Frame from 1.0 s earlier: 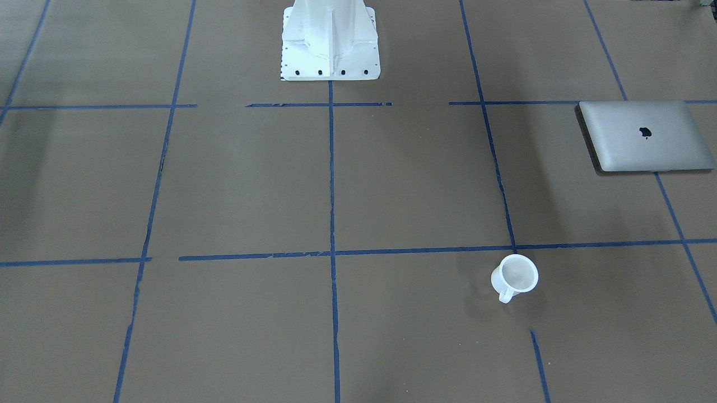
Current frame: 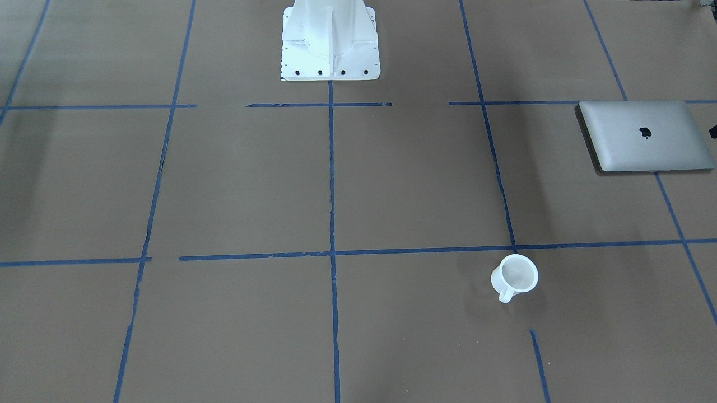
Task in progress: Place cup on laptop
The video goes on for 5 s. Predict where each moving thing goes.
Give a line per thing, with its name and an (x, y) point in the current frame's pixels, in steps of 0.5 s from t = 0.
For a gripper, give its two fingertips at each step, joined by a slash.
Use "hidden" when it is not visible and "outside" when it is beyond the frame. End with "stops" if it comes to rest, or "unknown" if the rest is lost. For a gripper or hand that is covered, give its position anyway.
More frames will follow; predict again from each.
white cup: (514, 276) (514, 276) (514, 276) (514, 276) (513, 276) (510, 269) (550, 238) (590, 207) (629, 175) (651, 123) (653, 119)
black robot gripper: outside outside (594, 261)/(618, 275) (548, 275)/(572, 289) (500, 288)/(521, 301) (497, 285)/(508, 291) (542, 255)/(552, 260) (586, 226)/(596, 230) (630, 195)/(639, 197) (651, 141)/(660, 144) (653, 139)/(664, 142)

